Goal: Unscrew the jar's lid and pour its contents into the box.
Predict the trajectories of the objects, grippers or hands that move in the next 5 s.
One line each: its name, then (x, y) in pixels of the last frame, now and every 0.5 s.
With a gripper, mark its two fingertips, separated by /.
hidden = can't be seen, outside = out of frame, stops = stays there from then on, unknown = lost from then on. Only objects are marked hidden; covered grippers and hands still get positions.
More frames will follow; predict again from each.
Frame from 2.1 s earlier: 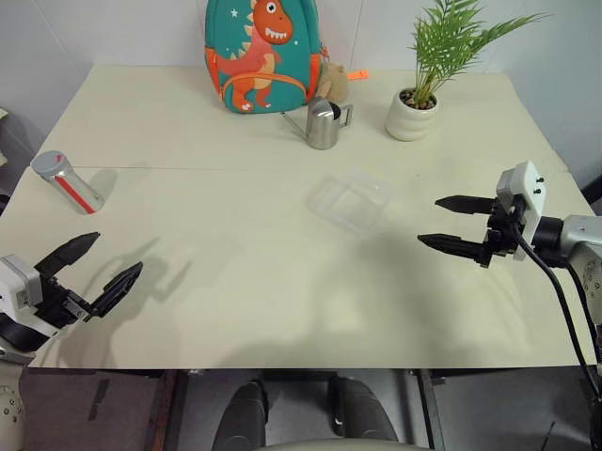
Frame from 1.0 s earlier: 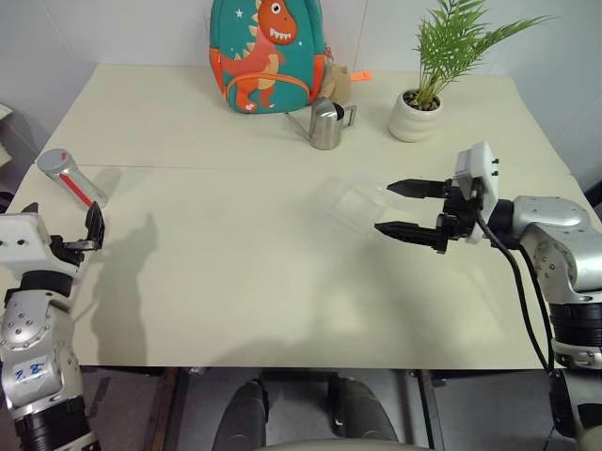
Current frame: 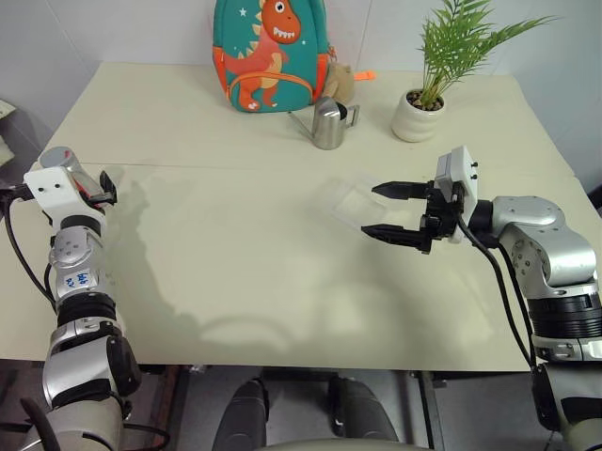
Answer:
silver jar with red stripe: (79, 180) (79, 179) (80, 177) (150, 184) (250, 203) (291, 210) (309, 212) (311, 210) (312, 212) (311, 217) (309, 225)
gray lid with red arrow: (57, 159) (58, 157) (59, 155) (138, 158) (247, 175) (292, 182) (311, 185) (314, 184) (314, 185) (313, 189) (309, 196)
left gripper: (53, 173)/(103, 171) (52, 170)/(94, 167) (56, 168)/(86, 165) (134, 171)/(158, 175) (242, 182)/(258, 200) (286, 187)/(298, 211) (302, 191)/(309, 219) (305, 188)/(311, 217) (306, 190)/(312, 219) (306, 193)/(313, 223) (303, 198)/(311, 232)
right gripper: (371, 190)/(360, 228) (371, 189)/(361, 228) (372, 187)/(361, 227) (358, 178)/(340, 222) (338, 163)/(312, 210) (328, 156)/(292, 195) (324, 156)/(284, 192) (321, 158)/(281, 193) (318, 158)/(283, 190) (308, 166)/(286, 197) (296, 172)/(283, 211)

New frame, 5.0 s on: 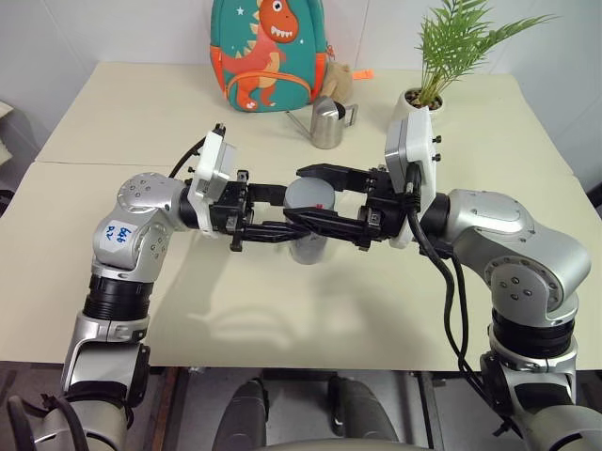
gray lid with red arrow: (309, 196) (311, 204) (310, 204) (310, 201) (313, 202) (310, 202) (309, 201) (306, 198) (308, 196) (317, 197) (322, 199)
right gripper: (296, 172)/(283, 211) (295, 179)/(286, 223) (287, 178)/(281, 241) (281, 174)/(276, 237) (278, 161)/(265, 222) (284, 160)/(271, 218) (304, 163)/(291, 220) (326, 161)/(310, 218) (327, 153)/(310, 210) (305, 148)/(287, 207) (299, 156)/(281, 212)

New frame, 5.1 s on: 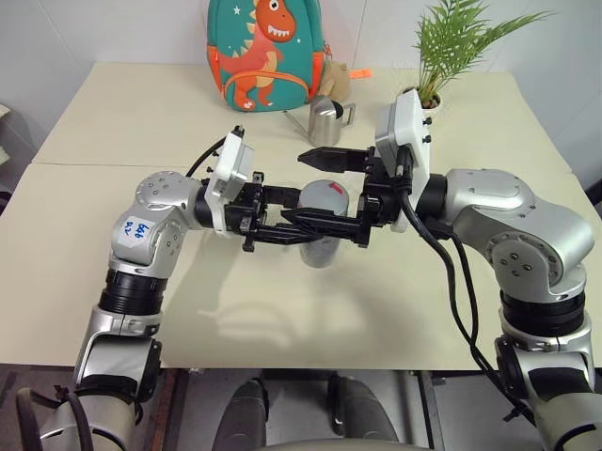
silver jar with red stripe: (321, 227) (318, 224) (314, 220) (311, 219) stops
gray lid with red arrow: (324, 199) (319, 195) (316, 192) (312, 192) stops
left gripper: (316, 199)/(324, 235) (313, 196)/(320, 231) (308, 193)/(317, 226) (305, 192)/(314, 225) stops
right gripper: (297, 158)/(280, 213) (313, 157)/(296, 214) (327, 158)/(309, 214) (343, 161)/(324, 216) (352, 156)/(331, 209) (330, 147)/(310, 200) (304, 156)/(283, 207) (309, 155)/(288, 206) (318, 157)/(298, 210) (324, 158)/(305, 212) (333, 157)/(313, 211)

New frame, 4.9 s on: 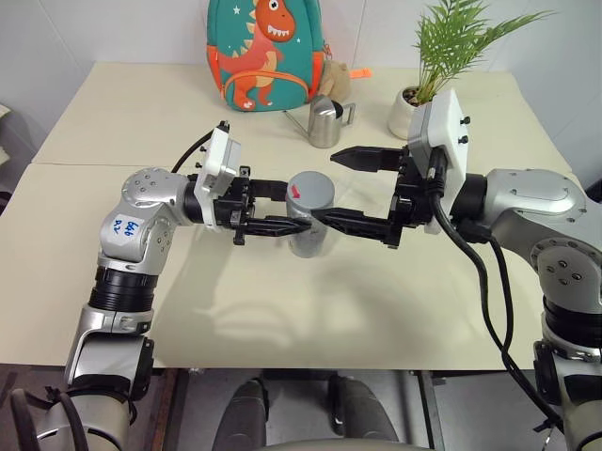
right gripper: (329, 158)/(310, 212) (347, 153)/(325, 206) (351, 158)/(330, 212) (345, 165)/(325, 220) (328, 165)/(309, 221) (317, 172)/(298, 227) (315, 169)/(297, 225) (314, 173)/(299, 221) (312, 176)/(300, 218) stops

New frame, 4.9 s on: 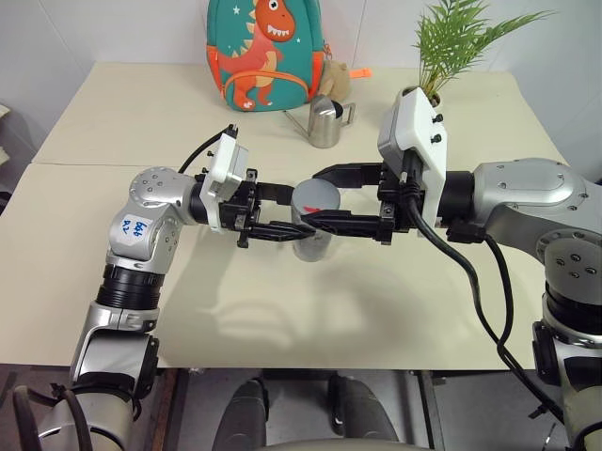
silver jar with red stripe: (313, 224) (314, 219) (313, 217) (312, 215) (312, 212) (312, 211) (309, 211) (305, 252) (284, 195) (257, 158) (267, 143)
gray lid with red arrow: (316, 199) (315, 193) (315, 190) (314, 188) (314, 184) (313, 183) (311, 183) (350, 88) (405, 123) (444, 215) (456, 231)
left gripper: (308, 197)/(316, 231) (308, 192)/(316, 226) (307, 190)/(316, 224) (306, 189)/(315, 223) (306, 185)/(315, 219) (305, 184)/(315, 218) (303, 185)/(313, 219) (301, 226)/(307, 259) (278, 173)/(288, 202) (251, 139)/(265, 162) (263, 125)/(278, 151)
right gripper: (312, 176)/(300, 217) (311, 170)/(300, 212) (310, 167)/(300, 209) (309, 165)/(300, 208) (308, 161)/(301, 203) (307, 160)/(300, 202) (305, 160)/(298, 202) (349, 62)/(330, 110) (412, 110)/(386, 137) (447, 200)/(426, 219) (454, 200)/(426, 226)

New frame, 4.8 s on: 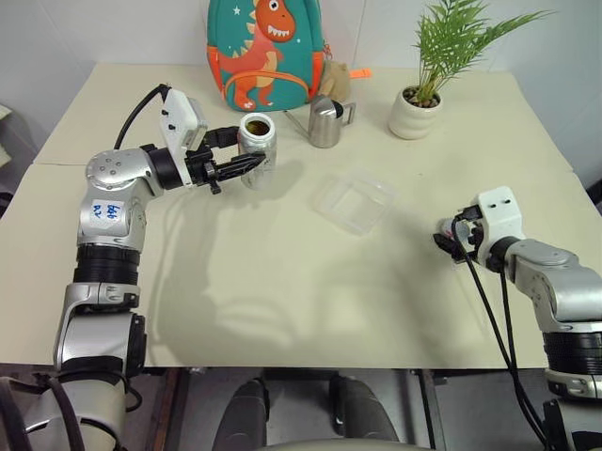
silver jar with red stripe: (257, 150) (283, 133) (334, 140) (370, 134) (384, 130) (377, 126) (349, 108) (312, 103) (284, 138) (281, 168) (281, 175)
brown pellet: hidden hidden hidden hidden hidden hidden hidden (356, 197) (368, 196) stops
left gripper: (251, 133)/(265, 155) (280, 115)/(296, 144) (339, 130)/(351, 148) (375, 137)/(384, 148) (383, 140)/(390, 150) (373, 134)/(382, 143) (345, 108)/(360, 112) (305, 94)/(328, 101) (272, 126)/(296, 136) (271, 152)/(293, 165) (266, 155)/(293, 175)
right gripper: (458, 214)/(434, 236) (449, 179)/(416, 211) (447, 190)/(414, 222) (446, 197)/(412, 229) (445, 200)/(409, 231) (441, 199)/(407, 231) (440, 197)/(409, 232) (435, 189)/(407, 226) (427, 182)/(403, 220) stops

